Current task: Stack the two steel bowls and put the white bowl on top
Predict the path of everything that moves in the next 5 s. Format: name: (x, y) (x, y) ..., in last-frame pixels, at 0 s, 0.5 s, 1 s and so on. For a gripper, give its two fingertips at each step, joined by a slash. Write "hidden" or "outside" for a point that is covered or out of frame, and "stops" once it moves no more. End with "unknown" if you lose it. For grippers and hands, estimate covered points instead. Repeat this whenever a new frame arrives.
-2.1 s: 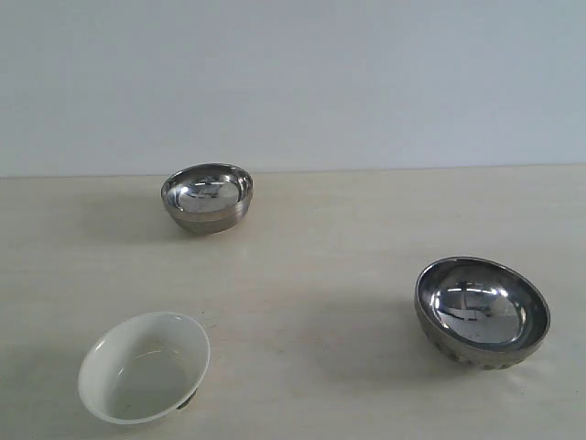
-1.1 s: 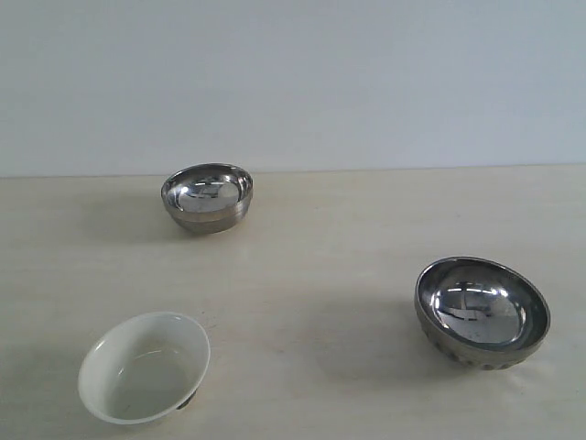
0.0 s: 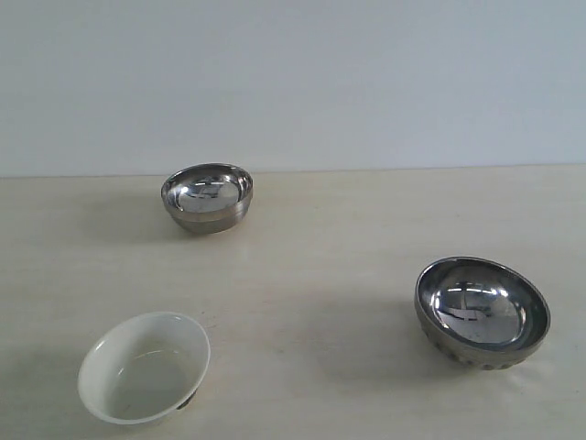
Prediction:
smooth steel bowl: (207, 198) (207, 198) (207, 198) (207, 198) (207, 198) (206, 199) (203, 201) (199, 203) (194, 178) (194, 182) (222, 246)
robot's left gripper: outside outside outside outside (124, 165)/(160, 158) (130, 170)/(167, 166) (145, 194)/(179, 190) (162, 210)/(174, 208) (146, 155)/(150, 155) (146, 168)/(150, 167) (211, 229)/(215, 230)

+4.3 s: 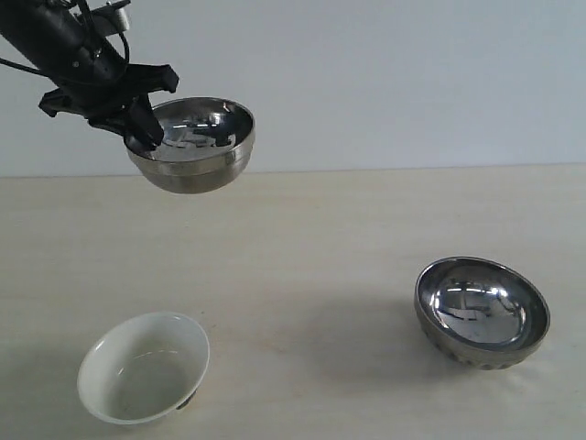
smooth steel bowl: (190, 145) (200, 238) (261, 251) (297, 257) (292, 264) (291, 275) (291, 285) (290, 292) (288, 305) (287, 312) (287, 312)
robot's left gripper: (153, 142)/(157, 141) (159, 224)/(163, 224) (259, 237)/(263, 238) (265, 236)/(269, 237) (257, 256)/(261, 256) (253, 277)/(257, 276) (254, 275)/(258, 275) (253, 285)/(257, 285) (251, 290)/(257, 290) (240, 294)/(265, 294) (194, 254)/(219, 252)

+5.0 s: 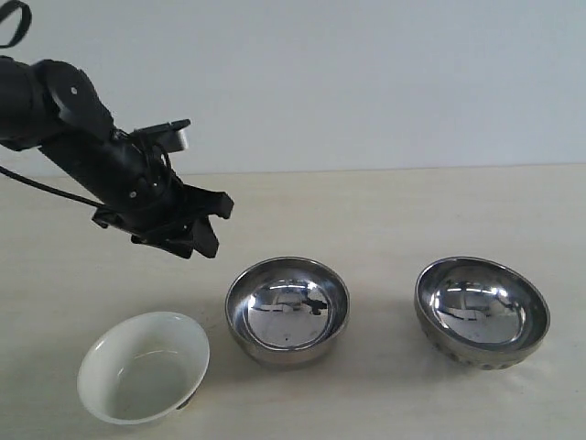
robot's left gripper: (194, 254)/(219, 252) (153, 219)/(180, 218) (91, 285)/(121, 286) (55, 326)/(87, 325) (50, 339)/(83, 339) (50, 324)/(82, 323) stops

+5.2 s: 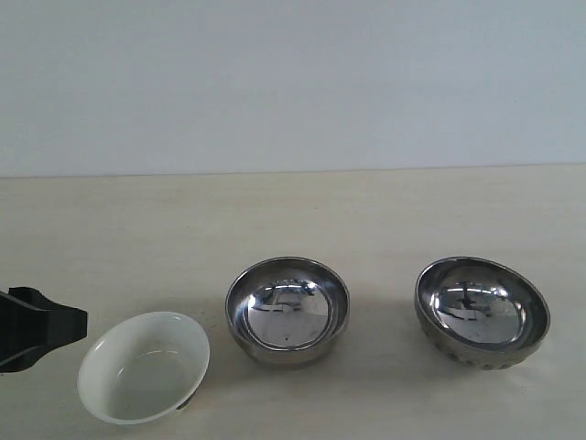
dimpled steel bowl: (482, 313) (482, 313) (482, 313) (482, 313) (482, 313) (482, 313) (477, 305) (465, 287) (453, 269) (390, 250) (319, 254)
robot's right gripper: outside outside (582, 228)/outside (546, 299)/outside (518, 297)/(569, 298) (518, 308)/(568, 310) (532, 334)/(545, 335) (540, 321)/(541, 321) (536, 286)/(537, 287) (434, 243)/(434, 243) (357, 260)/(358, 260)

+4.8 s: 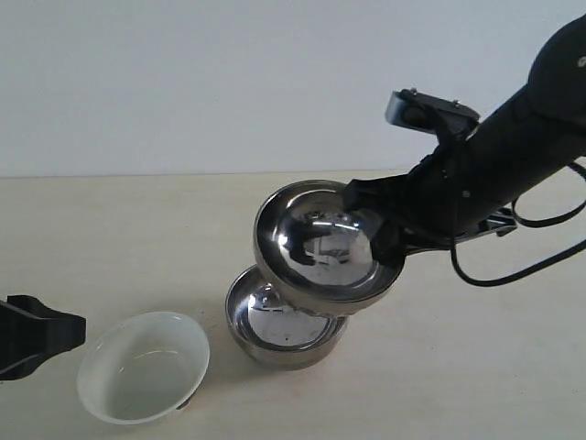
dimpled steel bowl: (329, 248) (305, 262) (292, 274) (285, 282) (286, 283) (287, 294) (287, 301) stops
robot's left gripper: (50, 332)/(82, 330) (50, 332)/(82, 330) (50, 331)/(82, 329) (50, 331)/(82, 329) (50, 331)/(82, 329) (50, 331)/(82, 329) (50, 331)/(82, 329) (50, 331)/(82, 329) (50, 331)/(82, 329) (50, 330)/(82, 328) (61, 340)/(92, 339)
robot's right gripper: (376, 253)/(376, 253) (352, 269)/(353, 269) (333, 271)/(333, 271) (330, 283)/(330, 283) (335, 285)/(335, 285) (316, 282)/(353, 286) (324, 274)/(353, 276) (343, 270)/(343, 270) (347, 283)/(347, 283) (346, 276)/(346, 276) (368, 233)/(368, 233)

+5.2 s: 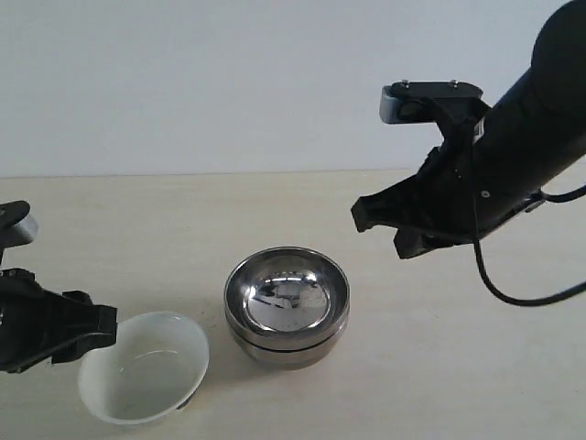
white bowl: (144, 368) (144, 368) (144, 368) (138, 372) (144, 343) (180, 284) (248, 258) (278, 263) (282, 275) (293, 268) (288, 271)
robot's left gripper: (70, 338)/(114, 334) (54, 351)/(102, 344) (62, 376)/(109, 368) (89, 377)/(95, 376) (104, 353)/(107, 353) (119, 263)/(122, 262) (214, 256)/(217, 255) (236, 252)/(239, 251) (238, 264)/(242, 263) (265, 256)/(268, 256) (247, 264)/(251, 264)
robot's right gripper: (398, 251)/(399, 251) (422, 223)/(422, 223) (432, 183)/(432, 183) (432, 185)/(432, 185) (433, 194)/(434, 194) (433, 197)/(433, 197) (435, 210)/(435, 210) stops

